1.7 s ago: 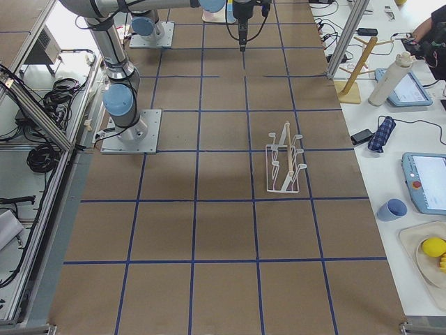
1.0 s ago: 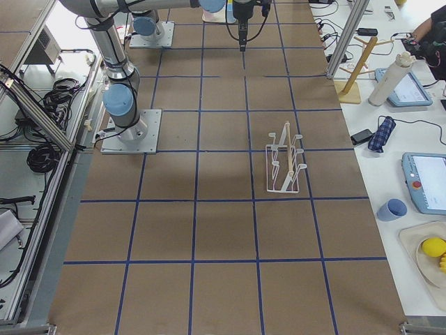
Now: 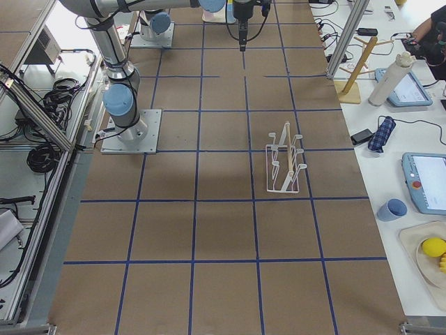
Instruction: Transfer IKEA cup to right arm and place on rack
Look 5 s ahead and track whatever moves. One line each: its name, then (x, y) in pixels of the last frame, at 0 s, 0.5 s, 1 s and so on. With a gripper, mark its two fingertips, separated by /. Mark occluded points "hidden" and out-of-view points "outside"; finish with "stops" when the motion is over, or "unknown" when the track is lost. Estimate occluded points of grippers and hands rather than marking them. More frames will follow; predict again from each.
robot's left gripper: outside outside/(213, 4) (220, 2)/(212, 7) (218, 4)/(211, 8) (215, 8)/(213, 9) (214, 8)/(214, 8) outside outside (229, 1)/(229, 1) (233, 9)/(233, 8) (234, 15)/(234, 14)
robot's right gripper: (243, 38)/(243, 51) (243, 38)/(243, 51) (243, 38)/(243, 51) (243, 38)/(243, 51) (243, 38)/(243, 51) (243, 38)/(243, 51) (243, 38)/(243, 51) (247, 40)/(246, 54) (246, 46)/(246, 62) (242, 57)/(242, 76) (235, 62)/(232, 84)

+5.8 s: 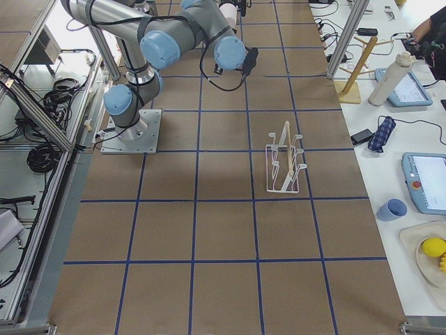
robot's right gripper: (227, 40)/(218, 64) (234, 35)/(225, 58) (233, 42)/(228, 64) (226, 35)/(226, 56) (229, 24)/(229, 45) (232, 15)/(231, 36) (230, 9)/(228, 30) stops

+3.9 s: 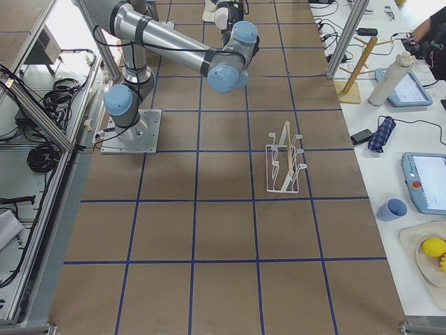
pale pink cup: (222, 17) (223, 15) (225, 14) (225, 13) (226, 14) (226, 14) (227, 13) (226, 16) (223, 25) (220, 36) (228, 61)
robot's left gripper: (225, 29)/(225, 29) (227, 24)/(227, 23) (227, 23)/(227, 23) (229, 24)/(229, 24) (229, 25)/(229, 24) (229, 25)/(229, 24) (229, 30)/(229, 17) (232, 29)/(232, 9) (234, 30)/(235, 11) (233, 33)/(236, 20) (237, 31)/(239, 27)
robot's right gripper: (230, 8)/(227, 28) (233, 9)/(229, 29) (233, 8)/(229, 28) (231, 6)/(226, 26) (231, 8)/(227, 24) (232, 9)/(228, 25) (232, 9)/(229, 24) (232, 9)/(229, 24) (226, 16)/(227, 31) (223, 33)/(224, 49) (227, 59)/(229, 75)

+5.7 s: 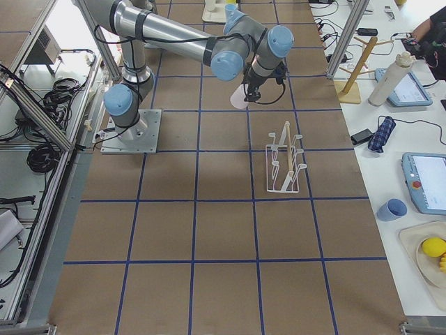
pale pink cup: (240, 97) (251, 108) (263, 119) (269, 127) (270, 132) (270, 137) stops
robot's left gripper: outside/(238, 4) outside outside outside outside outside stops
robot's right gripper: (245, 87)/(247, 101) (262, 102)/(266, 115) (269, 110)/(273, 122) (272, 114)/(275, 126) (274, 119)/(277, 131) (275, 123)/(279, 136) (276, 121)/(281, 136) (273, 104)/(278, 121) (262, 75)/(265, 90) (253, 51)/(254, 64) (245, 39)/(245, 52)

